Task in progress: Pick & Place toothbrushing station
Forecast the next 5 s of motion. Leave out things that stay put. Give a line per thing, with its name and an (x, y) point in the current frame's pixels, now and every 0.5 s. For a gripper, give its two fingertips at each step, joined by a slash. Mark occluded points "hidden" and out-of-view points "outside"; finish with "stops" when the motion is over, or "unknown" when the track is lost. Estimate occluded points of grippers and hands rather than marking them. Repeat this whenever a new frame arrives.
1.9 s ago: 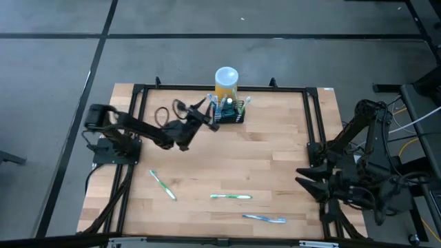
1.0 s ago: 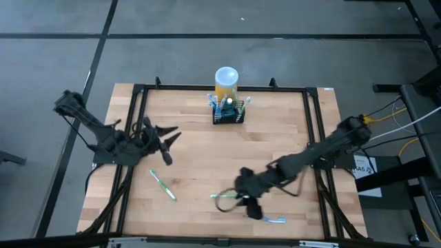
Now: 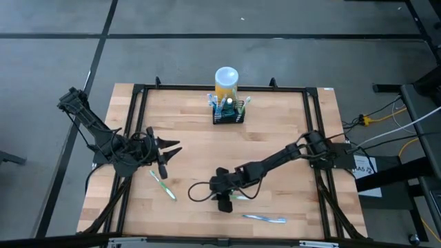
green and white toothbrush: (231, 197) (231, 168) (230, 138) (230, 109) (238, 101) (236, 103) (236, 103) (236, 107) stops
robot's left gripper: (180, 142)/(182, 147) (180, 142)/(182, 147) (179, 139)/(181, 144) (179, 141)/(180, 145) (182, 150)/(183, 152) (187, 156)/(188, 157) (187, 156)/(188, 158) (185, 162)/(186, 164) (178, 176)/(178, 178) (169, 171)/(171, 172) (153, 184)/(157, 185)
robot's right gripper: (212, 199)/(212, 193) (213, 193)/(213, 192) (207, 144)/(207, 143) (217, 108)/(217, 107) (238, 90)/(238, 90) (232, 89)/(232, 89) (232, 90)/(232, 90) (232, 90)/(236, 83) (234, 134)/(234, 126) (238, 155)/(239, 146) (248, 174)/(247, 162)

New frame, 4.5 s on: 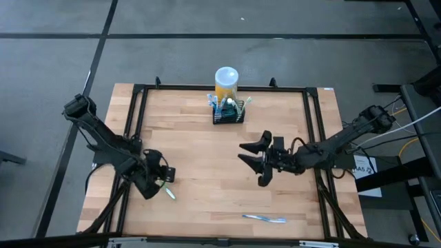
green and white toothbrush: (163, 185) (163, 185) (163, 185) hidden hidden hidden hidden hidden hidden hidden (173, 186)
robot's left gripper: (169, 171)/(171, 172) (153, 184)/(157, 185) (161, 178)/(165, 178) (162, 193)/(166, 194) (178, 191)/(182, 191) (172, 194)/(176, 195) (157, 191)/(161, 191) (145, 181)/(149, 182) (156, 177)/(159, 177) (190, 169)/(193, 171) (178, 166)/(184, 167)
robot's right gripper: (238, 155)/(239, 146) (248, 174)/(247, 162) (266, 183)/(264, 169) (278, 182)/(275, 168) (282, 185)/(278, 171) (284, 185)/(279, 172) (285, 184)/(280, 171) (286, 179)/(282, 166) (289, 174)/(284, 162) (292, 169)/(288, 155) (292, 169)/(289, 155)

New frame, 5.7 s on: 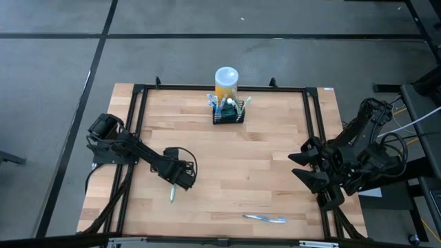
green and white toothbrush: (174, 187) (173, 186) (177, 184) (203, 158) (231, 128) (238, 108) (240, 100) (238, 100) (237, 99) (236, 101) hidden
robot's left gripper: (171, 163)/(179, 164) (174, 164)/(180, 165) (178, 162)/(179, 163) (202, 144)/(203, 144) (240, 116)/(241, 117) (243, 82)/(243, 83) (248, 91)/(248, 92) (246, 88)/(246, 88) (248, 89)/(248, 89) (248, 90)/(249, 91) (246, 87)/(249, 90)
robot's right gripper: (293, 170)/(289, 156) (293, 169)/(289, 156) (293, 169)/(289, 156) (293, 169)/(289, 156) (295, 173)/(293, 159) (293, 166)/(293, 153) (291, 159)/(293, 147) stops

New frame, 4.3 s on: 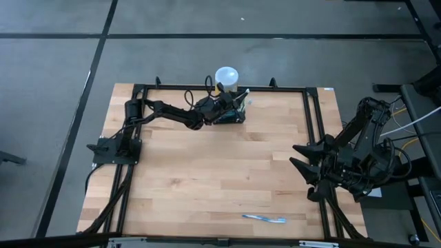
green and white toothbrush: (236, 101) hidden hidden (237, 112) stops
blue and white toothbrush: (265, 219) (265, 219) (265, 219) (265, 219) (265, 219) (265, 219) (265, 219) (262, 218) (249, 204) (234, 158) (222, 118)
robot's left gripper: (248, 90)/(249, 91) (247, 89)/(249, 91) (244, 85)/(248, 89) (244, 104)/(247, 108) (200, 121)/(204, 127) (184, 136)/(188, 142) (183, 138)/(188, 144) (178, 136)/(182, 142) (174, 134)/(178, 140) stops
robot's right gripper: (290, 158)/(293, 147) (290, 158)/(293, 147) (290, 159)/(293, 147) (290, 160)/(294, 149) (281, 220)/(279, 212) (296, 243)/(296, 236) (288, 223)/(289, 217) (290, 224)/(291, 219) (268, 208)/(268, 208) (236, 157)/(236, 157) (230, 113)/(230, 113)

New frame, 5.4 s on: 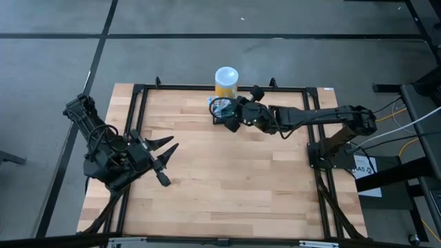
robot's left gripper: (174, 137)/(178, 143) (174, 137)/(178, 143) (173, 138)/(177, 144) (172, 140)/(176, 146) (170, 142)/(174, 148) (167, 138)/(168, 144) (183, 116)/(184, 119) (186, 117)/(186, 120) (184, 122)/(185, 124) (185, 134)/(185, 136) (179, 130)/(179, 132)
robot's right gripper: (230, 100)/(230, 100) (231, 96)/(231, 96) (227, 102)/(227, 102) (220, 104)/(220, 104) (219, 104)/(223, 98) (232, 123)/(233, 115) (257, 121)/(258, 114) (260, 127)/(263, 120) (263, 126)/(266, 120) (263, 126)/(267, 120) (273, 119)/(276, 114)

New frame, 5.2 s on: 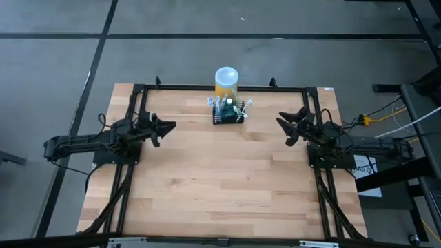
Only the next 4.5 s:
robot's left gripper: (177, 124)/(177, 126) (177, 123)/(177, 125) (178, 142)/(178, 145) (178, 143)/(178, 145) (177, 131)/(178, 134) stops
robot's right gripper: (277, 119)/(279, 113) (273, 124)/(276, 119) (273, 134)/(274, 128) (273, 136)/(274, 129) (272, 139)/(274, 130) (276, 149)/(275, 140) stops

